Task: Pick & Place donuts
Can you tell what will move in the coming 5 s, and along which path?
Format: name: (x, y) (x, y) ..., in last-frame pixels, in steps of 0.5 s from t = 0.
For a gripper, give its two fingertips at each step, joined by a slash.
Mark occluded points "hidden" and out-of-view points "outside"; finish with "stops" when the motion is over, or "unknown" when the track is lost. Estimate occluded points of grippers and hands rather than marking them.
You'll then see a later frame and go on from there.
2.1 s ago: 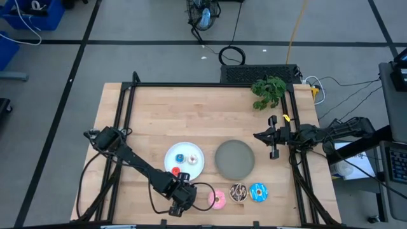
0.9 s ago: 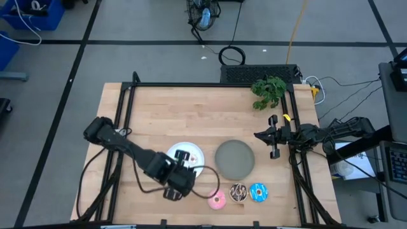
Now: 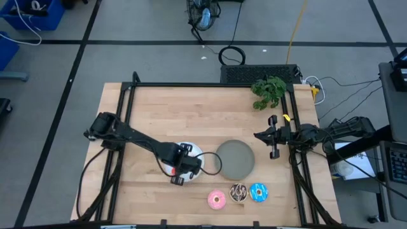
robot's left gripper: (188, 167)/(187, 168) (190, 167)/(190, 169) (193, 161)/(191, 169) (175, 162)/(175, 162) (163, 148)/(163, 149) (162, 141)/(162, 141) (161, 130)/(162, 131) stops
robot's right gripper: (255, 135)/(255, 135) (255, 134)/(255, 134) (255, 134)/(255, 134) (255, 135)/(255, 135) (254, 135)/(254, 135) (252, 134)/(252, 134) (247, 128)/(247, 128) (247, 164)/(247, 164) (255, 180)/(256, 177) (258, 190)/(260, 181) (257, 190)/(259, 181)

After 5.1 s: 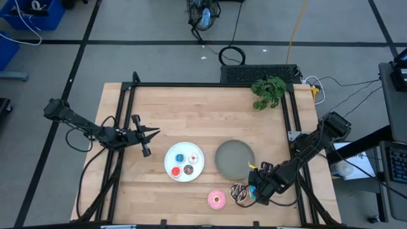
large blue donut: (258, 192) hidden hidden (238, 150) (238, 152) stops
robot's right gripper: (256, 191)/(257, 182) (259, 187)/(260, 187) (246, 161)/(246, 160) (236, 144)/(237, 144) (237, 148)/(237, 147) (235, 150)/(236, 149) (235, 152)/(238, 146) (233, 152)/(236, 143) (233, 181)/(233, 174) (232, 182)/(232, 181) (225, 187)/(225, 187)

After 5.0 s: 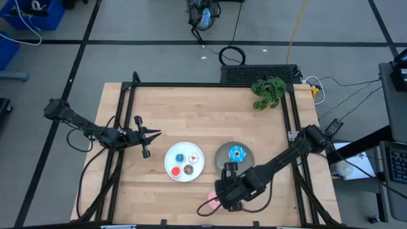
robot's right gripper: (225, 187)/(225, 187) (236, 195)/(235, 190) (239, 195)/(238, 186) (235, 193)/(234, 185) (240, 204)/(239, 196) (239, 202)/(239, 194) (240, 199)/(240, 197) (244, 184)/(244, 183) (239, 178)/(239, 178) (241, 178)/(241, 177) (243, 181)/(243, 173)

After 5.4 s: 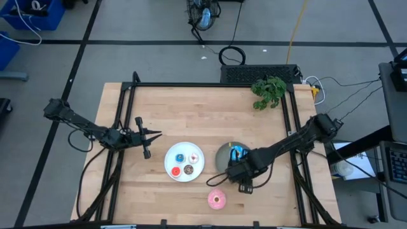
robot's right gripper: (243, 179)/(244, 170) (236, 192)/(236, 186) (227, 196)/(227, 196) (224, 200)/(223, 200) (213, 182)/(213, 182) (210, 196)/(210, 195) (213, 199)/(210, 190) (213, 200)/(210, 190) (214, 201)/(211, 191) (214, 198)/(212, 191) (212, 188)/(212, 188)

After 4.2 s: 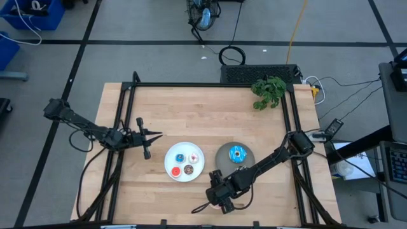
large pink donut: (218, 200) (218, 196) hidden (222, 165) (225, 168) stops
robot's left gripper: (163, 133)/(163, 135) (163, 133)/(163, 135) (163, 133)/(163, 135) (163, 133)/(163, 135) (163, 133)/(163, 135) (163, 133)/(163, 135) (163, 133)/(163, 135) (163, 133)/(163, 135) (161, 129)/(162, 131) (161, 128)/(161, 128) (161, 126)/(161, 126)
robot's right gripper: (215, 200)/(212, 190) (213, 193)/(213, 192) (213, 171)/(213, 171) (221, 163)/(221, 163) (222, 165)/(222, 165) (223, 167)/(223, 165) (222, 167)/(222, 160) (222, 165)/(222, 156) (230, 149)/(230, 145) (254, 135)/(254, 135) (261, 133)/(261, 133)

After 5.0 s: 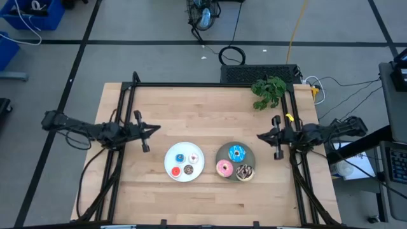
robot's left gripper: (161, 126)/(161, 126) (164, 131)/(164, 131) (161, 136)/(161, 136) (160, 133)/(160, 133) stops

